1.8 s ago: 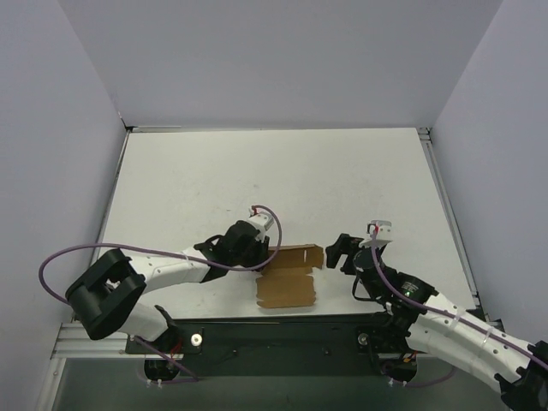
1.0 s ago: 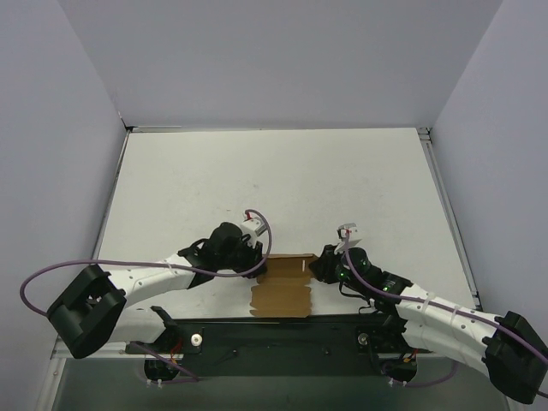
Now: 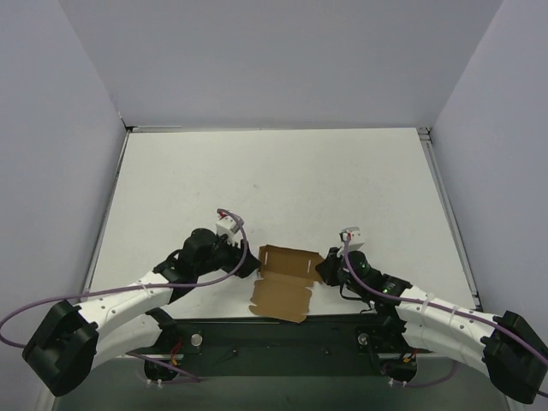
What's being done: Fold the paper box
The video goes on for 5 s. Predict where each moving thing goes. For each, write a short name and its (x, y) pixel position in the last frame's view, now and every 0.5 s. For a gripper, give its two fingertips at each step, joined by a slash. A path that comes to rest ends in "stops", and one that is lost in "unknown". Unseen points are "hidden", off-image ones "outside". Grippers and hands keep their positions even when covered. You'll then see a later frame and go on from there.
brown cardboard box: (285, 282) (287, 283) (288, 282) (288, 281) (288, 280) (285, 277) (276, 269) (272, 268) (271, 266) (276, 262) (280, 257)
robot's left gripper: (247, 254)/(260, 262) (243, 254)/(255, 260) (254, 258)/(262, 262) (257, 253)/(266, 259) (252, 250)/(264, 258) (261, 251)/(261, 251) (249, 240)/(249, 240) (244, 240)/(244, 240) (245, 240)/(245, 240) (245, 239)/(250, 241) (241, 239)/(257, 248)
robot's right gripper: (317, 267)/(320, 267) (318, 267)/(321, 267) (318, 267)/(321, 267) (319, 267)/(322, 266) (318, 265)/(321, 265) (317, 263)/(323, 262) (308, 237)/(323, 249) (273, 228)/(283, 244) (278, 228)/(284, 240) (285, 232)/(287, 234) (280, 232)/(282, 234)

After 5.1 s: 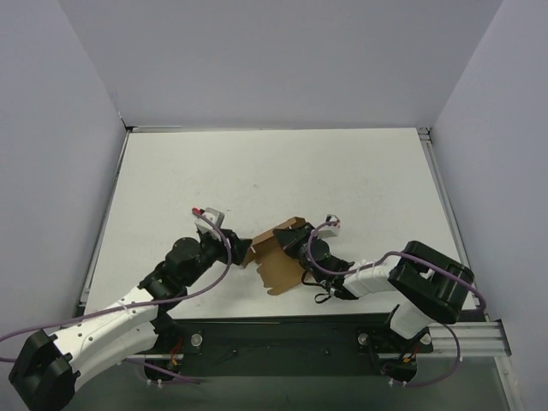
brown cardboard box: (282, 255) (285, 267) (282, 260) (281, 251) (281, 249) (289, 246) (290, 247) stops
robot's left gripper: (231, 230)/(250, 238) (216, 230)/(237, 233) (224, 244)/(243, 249) (232, 241)/(249, 249) (242, 257)/(245, 259) (251, 246)/(251, 246) (249, 248)/(250, 248) (238, 238)/(257, 247) (228, 250)/(247, 253) (246, 250)/(260, 255) (263, 253)/(267, 256)

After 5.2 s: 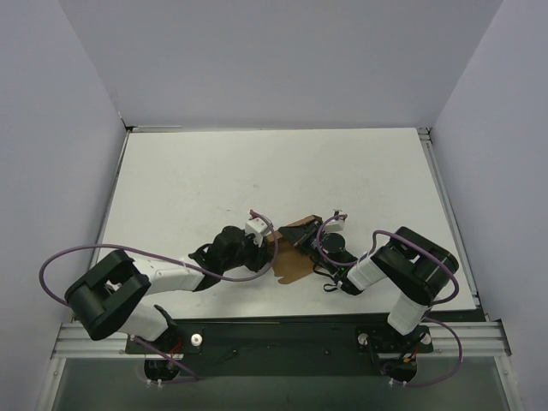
robot's left gripper: (269, 252)/(272, 255) (268, 243)/(274, 248) (250, 232)/(262, 239) (251, 232)/(265, 241) (254, 232)/(270, 242) (252, 234)/(269, 246) (231, 232)/(251, 237) (246, 245)/(263, 252) (260, 246)/(275, 255) (267, 238)/(278, 245) (268, 239)/(279, 245)

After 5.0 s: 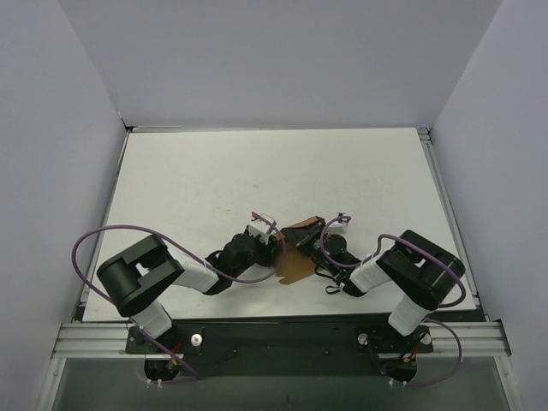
brown cardboard box: (298, 250) (297, 250) (290, 253) (282, 259) (281, 264) (280, 267) (279, 263) (279, 262) (279, 266) (282, 263) (283, 255)
robot's left gripper: (268, 239)/(279, 245) (272, 239)/(275, 241) (266, 235)/(269, 237) (259, 248)/(262, 249) (261, 255)/(264, 256) (258, 253)/(260, 254) (259, 246)/(261, 247) (260, 244)/(262, 244) (259, 248)/(260, 248) (244, 252)/(262, 258) (250, 254)/(267, 261)
robot's right gripper: (283, 229)/(284, 230) (284, 229)/(285, 230) (284, 228)/(294, 237) (310, 237)/(329, 240) (314, 256)/(325, 254) (313, 258)/(316, 257) stops

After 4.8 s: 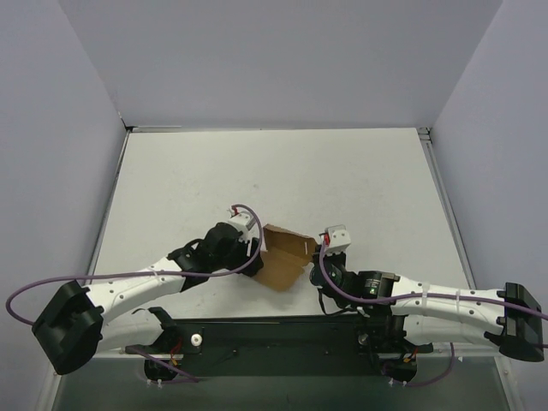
brown cardboard box: (283, 257) (283, 253) (274, 259) (270, 268) (269, 272) (271, 275) (271, 276) (271, 276) (273, 279) stops
robot's left gripper: (245, 257)/(262, 263) (248, 245)/(265, 254) (260, 230)/(276, 247) (255, 236)/(266, 257) (264, 241)/(269, 251) (268, 250)/(268, 250) (264, 257)/(264, 257) stops
robot's right gripper: (315, 257)/(318, 256) (311, 258)/(315, 257) (307, 257)/(310, 256) (303, 261)/(306, 259) (301, 263)/(303, 262) (303, 263)/(306, 262) (314, 243)/(329, 250) (290, 251)/(296, 260) (283, 243)/(289, 253) (285, 240)/(291, 249) (287, 243)/(290, 248)

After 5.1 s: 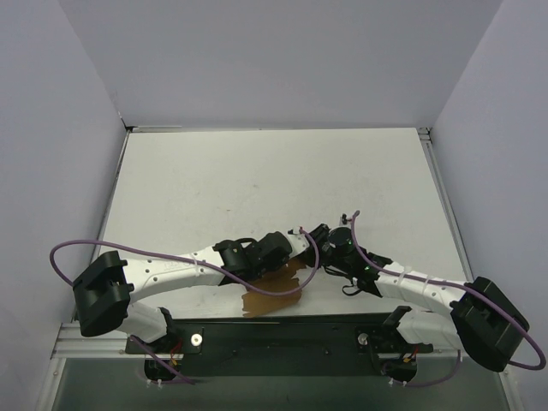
robot's right gripper: (286, 245)/(289, 249) (279, 252)/(281, 254) (283, 248)/(289, 257) (294, 245)/(302, 254) (290, 245)/(298, 256) (292, 243)/(299, 254) (291, 249)/(296, 256) (287, 251)/(290, 254) (284, 262)/(286, 263) (277, 266)/(280, 269) (307, 257)/(317, 264)

